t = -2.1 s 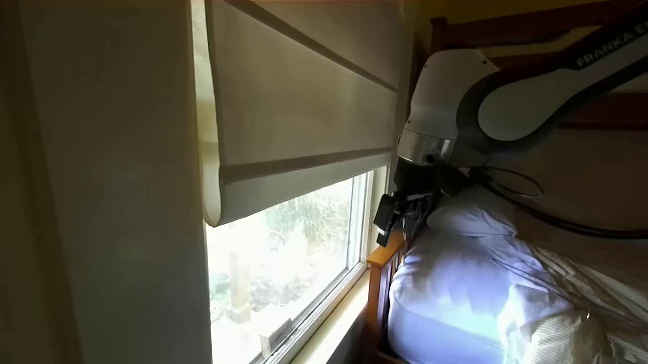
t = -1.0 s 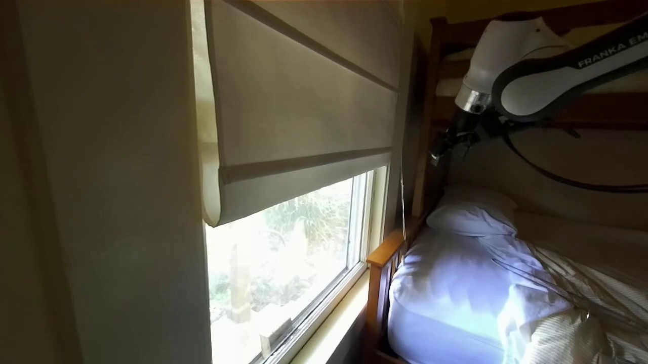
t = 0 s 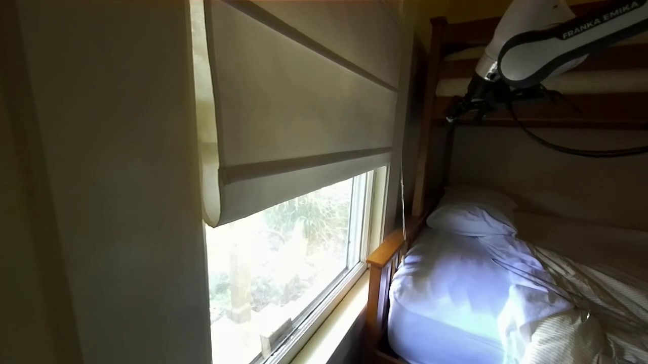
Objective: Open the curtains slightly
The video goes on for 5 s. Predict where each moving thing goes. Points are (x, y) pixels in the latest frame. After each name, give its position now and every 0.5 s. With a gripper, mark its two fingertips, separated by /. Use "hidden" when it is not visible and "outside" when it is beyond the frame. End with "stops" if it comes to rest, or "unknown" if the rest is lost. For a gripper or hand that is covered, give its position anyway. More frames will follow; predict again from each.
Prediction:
gripper: (474, 122)/(449, 126) (461, 91)/(441, 96) (461, 92)/(441, 97) (459, 73)/(439, 79) (422, 56)/(406, 61) (410, 59)/(395, 62) (404, 59)/(395, 60) (400, 56)/(399, 56) (403, 58)/(403, 58) (415, 64)/(415, 64) (415, 70)/(414, 70)

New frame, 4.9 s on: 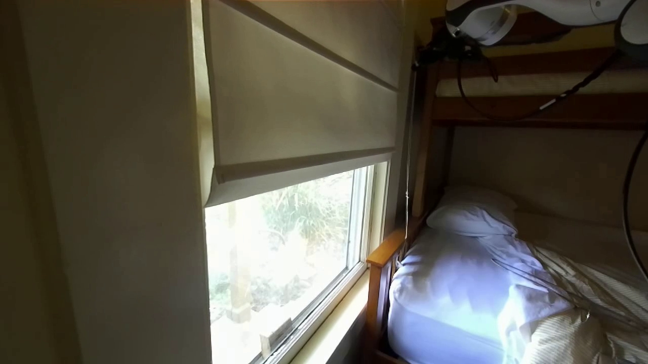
thin white pull cord: (409, 146) (411, 147) (410, 149) (407, 151) (403, 153) (403, 154) (400, 156) (403, 157) (412, 157) (416, 157) (418, 155)
gripper: (414, 70)/(414, 70) (416, 71)/(415, 71) (414, 78)/(414, 78) (409, 88)/(409, 88) (404, 88)/(404, 88) (405, 88)/(405, 88) (400, 95)/(400, 95) (404, 94)/(404, 94) (418, 95)/(418, 95) (421, 97)/(420, 96) (432, 88)/(432, 88)

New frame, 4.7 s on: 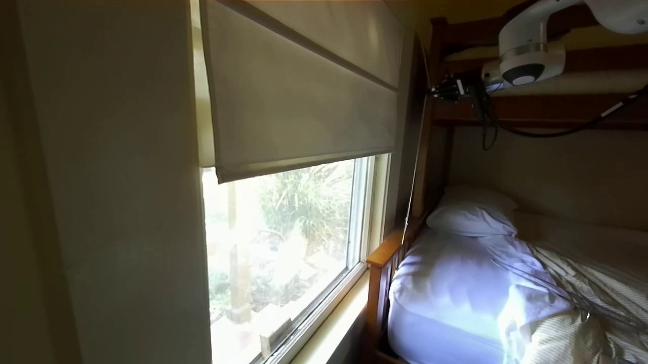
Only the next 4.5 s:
thin white pull cord: (417, 157) (418, 153) (416, 153) (409, 155) (405, 157) (405, 158) (410, 161) (407, 158) (404, 157) (402, 157)
gripper: (426, 95)/(426, 94) (432, 82)/(431, 82) (424, 79)/(424, 79) (419, 91)/(419, 91) (406, 105)/(405, 104) (408, 113)/(408, 113) (411, 121)/(409, 120) (432, 180)/(418, 177) (418, 121)/(398, 112) (391, 92)/(376, 75)

